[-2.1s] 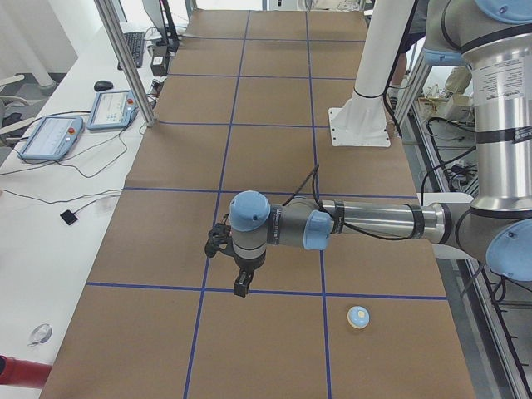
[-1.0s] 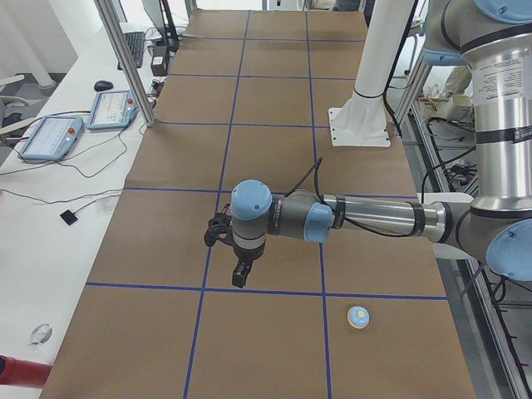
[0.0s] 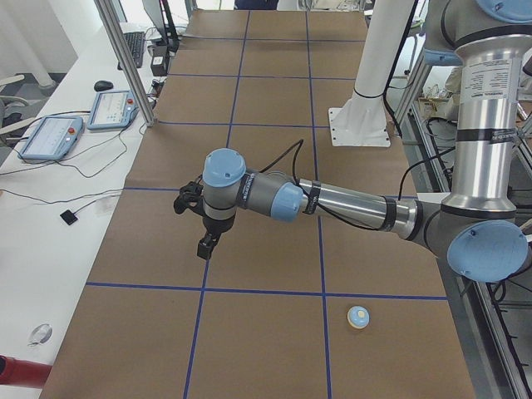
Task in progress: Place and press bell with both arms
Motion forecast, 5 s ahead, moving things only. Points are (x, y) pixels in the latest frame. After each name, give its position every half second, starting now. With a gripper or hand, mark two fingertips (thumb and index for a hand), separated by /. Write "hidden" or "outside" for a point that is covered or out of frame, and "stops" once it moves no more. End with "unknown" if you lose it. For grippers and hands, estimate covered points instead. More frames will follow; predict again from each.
human hand on the left: outside outside outside outside outside (65, 17)/(61, 22) (57, 16)/(54, 22) (46, 16)/(43, 21) (37, 26)/(34, 31) (29, 38)/(26, 44) (21, 51)/(18, 57)
robot's left gripper: (208, 256)/(224, 231) (203, 255)/(219, 231) (204, 252)/(221, 229) (231, 272)/(245, 248) (265, 294)/(275, 267) (308, 310)/(313, 283) (344, 336)/(347, 307) (352, 339)/(353, 309) (349, 325)/(349, 297) (353, 320)/(354, 294) (355, 326)/(356, 299)

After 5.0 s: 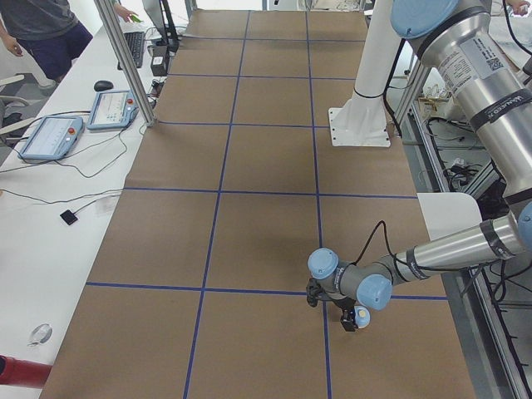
small blue bell: (358, 317) (358, 317) (358, 317) (358, 317) (359, 317) (360, 318) (354, 306) (341, 277) (328, 249) (308, 213) (284, 174)
human hand on the left: (21, 51)/(18, 57) (20, 57)/(18, 65) (19, 64)/(17, 73) (18, 70)/(15, 80) (15, 76)/(10, 83) (16, 76)/(11, 83) (23, 69)/(19, 76) (34, 60)/(30, 65) (44, 51)/(41, 54) (55, 45)/(54, 48) (67, 40)/(68, 43)
human hand on the right: (127, 21)/(137, 17) outside outside outside outside outside outside outside (62, 67)/(65, 74) (63, 63)/(66, 71) (64, 57)/(67, 66)
robot's left gripper: (355, 326)/(356, 299) (357, 332)/(359, 305) (356, 331)/(359, 304) (357, 331)/(359, 304) (357, 330)/(360, 304) (358, 328)/(360, 306) (359, 326)/(361, 307) (366, 300)/(368, 281) (341, 264)/(343, 247) (300, 221)/(302, 206) (274, 173)/(276, 161)

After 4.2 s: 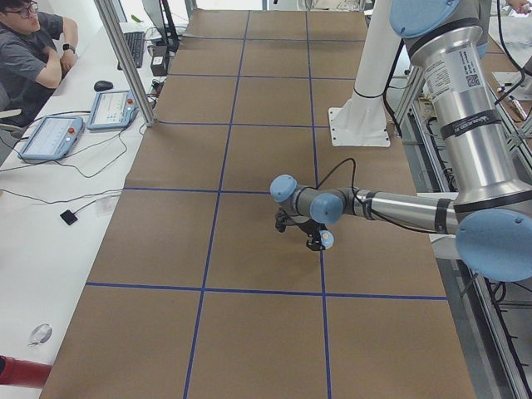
small blue bell: (324, 239) (300, 200) (276, 162) (251, 123) (250, 118) (249, 121) stops
human hand on the left: (47, 48)/(44, 51) (59, 43)/(58, 46) (71, 38)/(72, 41) (83, 33)/(87, 37) (69, 58)/(72, 60) outside outside outside outside outside outside
human hand on the right: (62, 67)/(65, 74) (63, 61)/(66, 69) (64, 55)/(67, 64) (65, 49)/(68, 59) (59, 19)/(54, 16) (62, 10)/(55, 5) (65, 6)/(58, 2) (67, 4)/(60, 0) (70, 3)/(63, 0) (73, 2)/(66, 0) (69, 5)/(63, 1)
robot's left gripper: (325, 251)/(328, 234) (290, 205)/(293, 191) (267, 159)/(269, 148) (251, 130)/(252, 120) (249, 124)/(249, 115) (250, 127)/(250, 118) (250, 127)/(251, 115) (238, 115)/(239, 101) (227, 115)/(230, 100) (223, 159)/(231, 142) (223, 211)/(232, 191)
robot's right gripper: (277, 3)/outside (277, 3)/outside (277, 3)/outside (277, 3)/outside (277, 4)/outside (277, 4)/outside (277, 4)/outside (276, 3)/outside (270, 7)/(268, 1) (258, 13)/(256, 7) (247, 20)/(246, 13)

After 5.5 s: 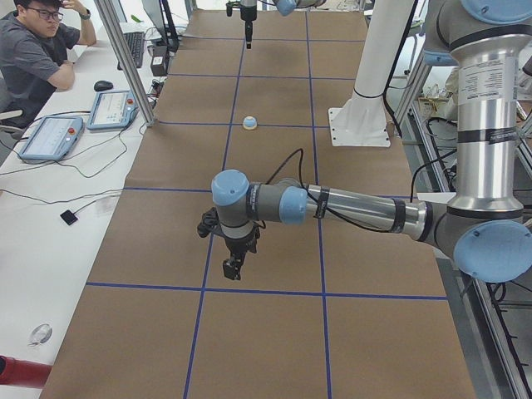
human hand on the right: (66, 7)/(59, 3) (65, 6)/(58, 2) (63, 5)/(57, 1) (62, 10)/(55, 4) (61, 16)/(54, 9) (60, 20)/(54, 14) (59, 20)/(56, 21) (58, 20)/(59, 28) (56, 21)/(59, 32) stops
robot's left gripper: (239, 280)/(253, 255) (263, 316)/(274, 285) (272, 317)/(279, 284) (274, 318)/(281, 285) (275, 319)/(282, 286) (275, 319)/(282, 285) (275, 319)/(282, 285) (275, 319)/(281, 285) (275, 319)/(282, 285) (273, 319)/(279, 285) (263, 308)/(268, 276)
robot's right gripper: (251, 49)/(251, 40) (261, 73)/(262, 64) (259, 104)/(262, 94) (252, 121)/(253, 115) (249, 117)/(249, 117) (247, 116)/(247, 116) (247, 116)/(247, 116) (248, 117)/(248, 117) (246, 114)/(246, 114) (237, 99)/(238, 95) (233, 67)/(234, 57)

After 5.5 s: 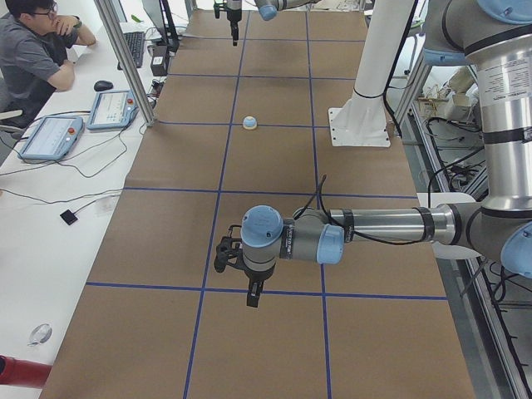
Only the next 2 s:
robot's left gripper: (253, 298)/(260, 268) (260, 297)/(266, 268) (264, 304)/(269, 274) stops
robot's right gripper: (240, 32)/(238, 23) (258, 9)/(255, 0) (275, 4)/outside stops

